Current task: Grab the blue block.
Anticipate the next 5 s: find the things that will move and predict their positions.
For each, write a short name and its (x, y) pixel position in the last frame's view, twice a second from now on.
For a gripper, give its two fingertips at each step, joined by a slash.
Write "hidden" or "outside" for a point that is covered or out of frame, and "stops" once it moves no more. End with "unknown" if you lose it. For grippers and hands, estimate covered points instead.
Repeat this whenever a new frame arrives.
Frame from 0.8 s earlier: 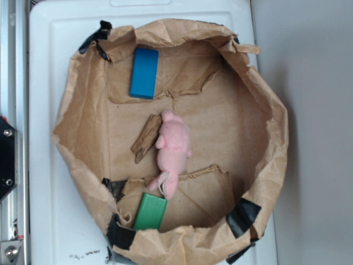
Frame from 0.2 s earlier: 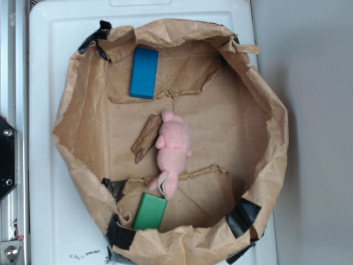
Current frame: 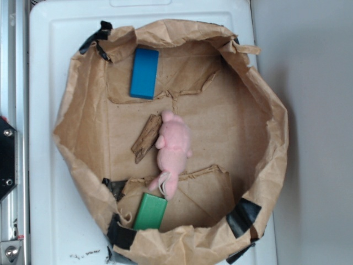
black robot gripper: outside outside outside outside (62, 152)/(107, 179) (86, 144)/(133, 164) (114, 145)/(163, 159) (125, 126)/(178, 137) (81, 87)/(134, 100) (87, 88)/(141, 100) (102, 96)/(155, 107)

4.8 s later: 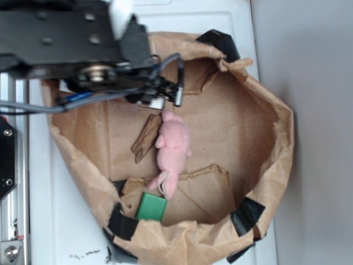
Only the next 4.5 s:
blue block: hidden hidden (144, 73) hidden hidden hidden hidden hidden (140, 82) (137, 102)
black robot gripper: (98, 92)/(151, 103) (107, 102)/(160, 112) (116, 112)/(168, 122) (117, 111)/(171, 119) (115, 101)/(169, 107) (114, 91)/(168, 96) (119, 79)/(168, 86) (127, 86)/(157, 89) (124, 94)/(156, 98) (118, 121)/(157, 125)

